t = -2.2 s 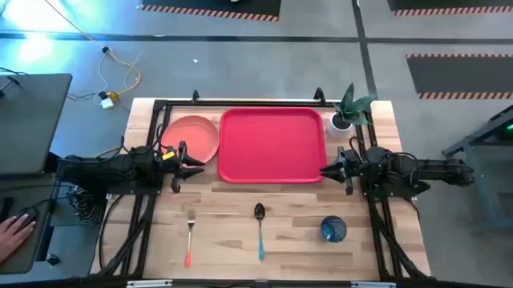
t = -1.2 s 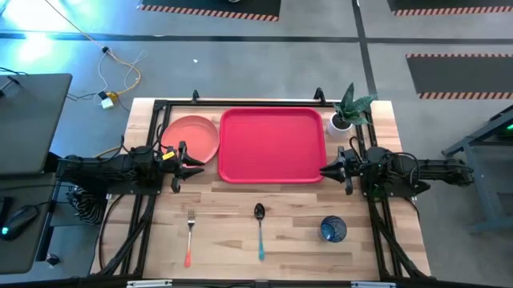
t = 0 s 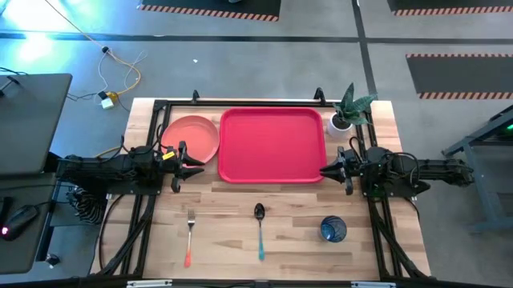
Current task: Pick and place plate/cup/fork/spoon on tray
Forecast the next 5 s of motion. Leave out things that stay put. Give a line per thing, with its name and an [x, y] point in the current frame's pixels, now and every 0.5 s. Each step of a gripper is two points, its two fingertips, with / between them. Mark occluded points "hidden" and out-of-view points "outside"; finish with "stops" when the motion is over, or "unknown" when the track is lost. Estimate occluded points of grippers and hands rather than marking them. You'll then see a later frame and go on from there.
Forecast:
robot's left gripper: [205, 165]/[204, 170] [205, 165]/[204, 170] [205, 165]/[204, 169] [205, 165]/[204, 167] [204, 163]/[204, 166] [197, 152]/[195, 154] [197, 140]/[197, 144] [200, 139]/[202, 144] [203, 138]/[205, 144] [205, 143]/[208, 148] [207, 150]/[210, 155]
robot's right gripper: [320, 174]/[319, 171] [320, 174]/[319, 171] [320, 174]/[319, 171] [319, 171]/[319, 168] [319, 167]/[319, 165] [324, 154]/[323, 152] [329, 144]/[328, 143] [330, 139]/[329, 138] stops

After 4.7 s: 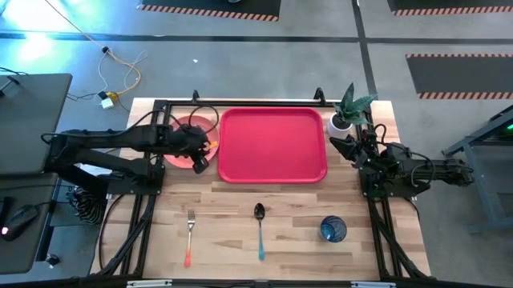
salmon pink plate: [190, 142] [190, 142] [190, 142] [190, 142] [190, 143] [189, 144] [192, 140] [197, 134] [207, 123] [232, 99] [256, 105]
robot's left gripper: [207, 147]/[209, 152] [206, 153]/[210, 158] [206, 158]/[210, 163] [206, 160]/[210, 165] [207, 162]/[210, 165] [207, 163]/[207, 163] [206, 164]/[206, 164] [207, 158]/[207, 158] [215, 145]/[215, 145] [227, 131]/[227, 131] [244, 135]/[244, 135]

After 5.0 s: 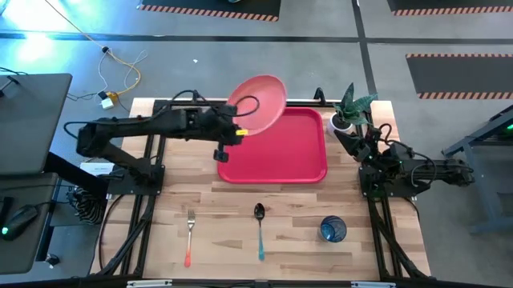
salmon pink plate: [256, 105] [272, 122] [271, 134] [271, 138] [271, 140] stops
robot's left gripper: [244, 135]/[244, 135] [254, 147]/[254, 148] [255, 156]/[255, 156] [255, 159]/[254, 159] [255, 161]/[255, 161] [255, 163]/[255, 163] [254, 162]/[254, 163] [252, 161]/[251, 163] [253, 154]/[252, 157] [246, 145]/[246, 148] [237, 139]/[238, 142]
robot's right gripper: [335, 132]/[334, 131] [335, 132]/[334, 131] [334, 132]/[334, 131] [334, 133]/[333, 132] [333, 133]/[333, 132] [333, 133]/[332, 132] [333, 134]/[332, 133] [336, 133]/[335, 132] [341, 131]/[340, 129] [329, 150]/[330, 148] [327, 182]/[329, 180]

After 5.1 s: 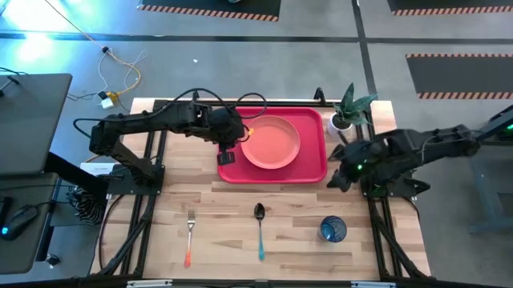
translucent blue cup: [333, 229] [333, 229] [333, 229] [333, 229] [333, 229] [333, 229] [326, 231] [296, 217] [277, 180] [281, 142] [292, 115]
robot's left gripper: [236, 139]/[237, 142] [236, 139]/[237, 142] [236, 139]/[237, 142] [236, 139]/[237, 142] [236, 139]/[237, 142] [236, 139]/[237, 142] [232, 140]/[233, 143] [230, 141]/[230, 144] [221, 143]/[221, 146] [220, 138]/[221, 141] [222, 132]/[222, 135]
robot's right gripper: [327, 188]/[329, 186] [336, 208]/[338, 206] [346, 214]/[348, 212] [344, 220]/[349, 216] [338, 223]/[344, 218] [339, 225]/[341, 223] [334, 226]/[335, 226] [309, 214]/[309, 214] [291, 179]/[291, 179] [296, 143]/[296, 143] [306, 115]/[306, 115]

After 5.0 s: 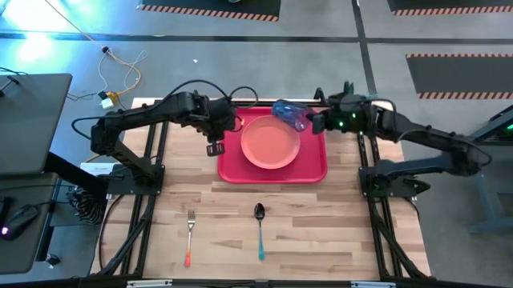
translucent blue cup: [292, 115] [301, 105] [306, 105] [309, 107] [311, 111] [312, 118] stops
robot's right gripper: [306, 115]/[306, 115] [316, 102]/[316, 102] [316, 97]/[316, 97] [318, 96]/[318, 96] [318, 108]/[318, 108] [318, 113]/[318, 113] [318, 114]/[318, 114] [317, 115]/[318, 114] [315, 111]/[317, 109] [313, 98]/[315, 97] [312, 96]/[314, 94]

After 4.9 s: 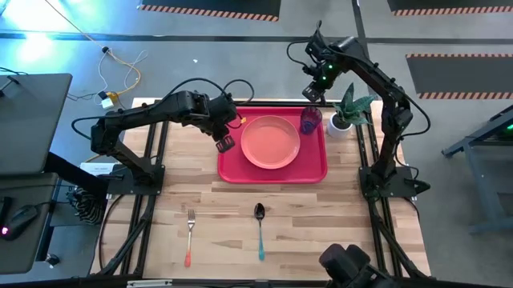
robot's left gripper: [224, 130]/[225, 133] [201, 138]/[204, 139] [195, 159]/[198, 161] [192, 176]/[195, 177] [184, 191]/[186, 192] [180, 205]/[186, 207] [177, 218]/[184, 219] [183, 226]/[191, 227] [185, 233]/[192, 234] [186, 234]/[192, 235] [190, 235]/[190, 235]
robot's right gripper: [313, 95]/[315, 94] [306, 95]/[308, 94] [303, 99]/[305, 97] [296, 109]/[298, 107] [290, 121]/[292, 119] [288, 128]/[289, 126] [286, 134]/[288, 132] [285, 142]/[286, 139] [284, 147]/[285, 145] stops

